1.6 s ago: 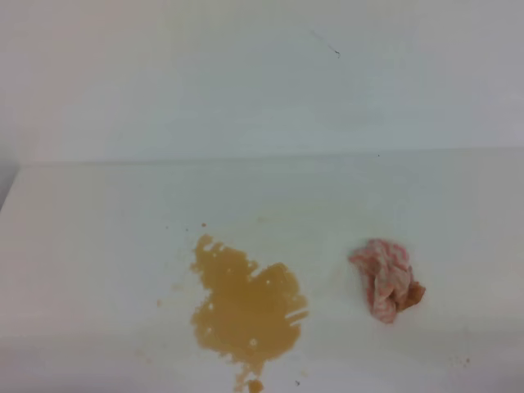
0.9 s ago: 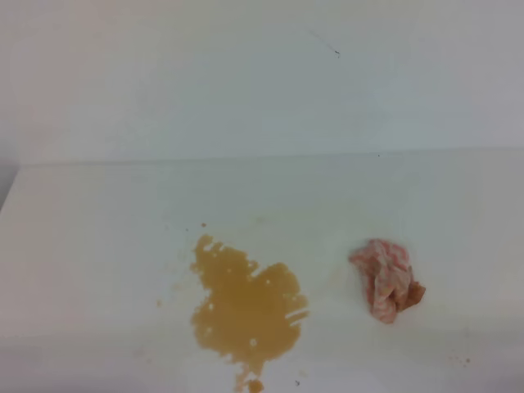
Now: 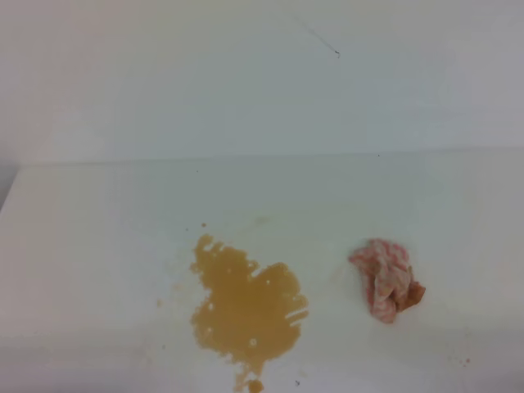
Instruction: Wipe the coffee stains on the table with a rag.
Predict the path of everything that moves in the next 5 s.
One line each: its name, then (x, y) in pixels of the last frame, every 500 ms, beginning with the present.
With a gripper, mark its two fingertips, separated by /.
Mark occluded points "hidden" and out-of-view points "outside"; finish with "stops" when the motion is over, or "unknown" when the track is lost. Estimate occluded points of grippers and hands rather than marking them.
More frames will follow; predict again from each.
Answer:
pink and white striped rag: (387, 278) (387, 278) (387, 278) (387, 278) (387, 278) (387, 278) (387, 278) (387, 278) (362, 283) (321, 291) (265, 332)
robot's right gripper: outside outside outside outside outside outside (481, 205)/(483, 205) (391, 240)/(432, 223) (373, 268)/(416, 250) (372, 269)/(373, 268) (270, 321)/(270, 321)

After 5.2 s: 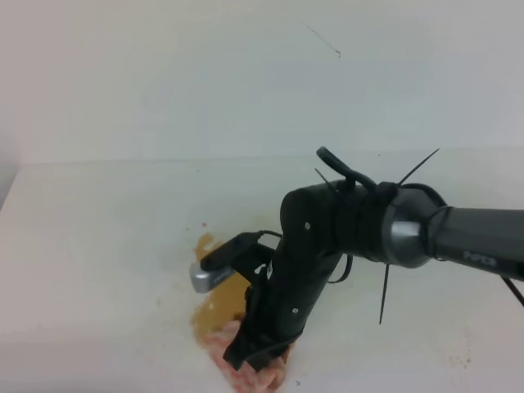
pink and white striped rag: (250, 355) (281, 332) (289, 300) (249, 315) (209, 329) (203, 311) (204, 286) (206, 260) (253, 245) (302, 202) (336, 121)
robot's right gripper: (259, 351)/(259, 350) (303, 325)/(304, 325) (309, 291)/(311, 290) (240, 311)/(244, 309) (195, 333)/(198, 331) (260, 272)/(263, 271) (274, 241)/(277, 240) (200, 267)/(204, 265) (217, 273)/(220, 271) (318, 198)/(321, 197) (344, 97)/(348, 96)

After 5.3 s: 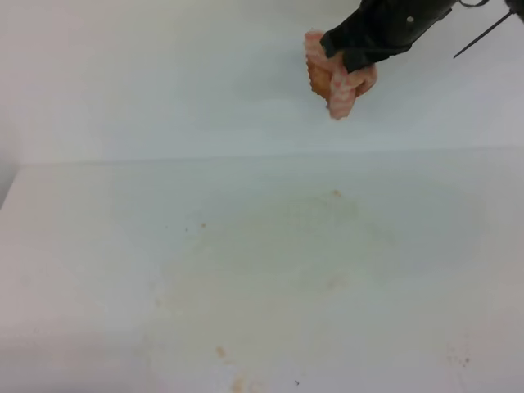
pink and white striped rag: (340, 73) (370, 97) (400, 120) (410, 223) (410, 253) (406, 308) stops
robot's right gripper: (351, 58)/(355, 56) (366, 55)/(371, 52) (412, 102)/(417, 99) (425, 211)/(429, 208) (417, 238)/(440, 222) (452, 189)/(478, 170) outside outside outside outside outside

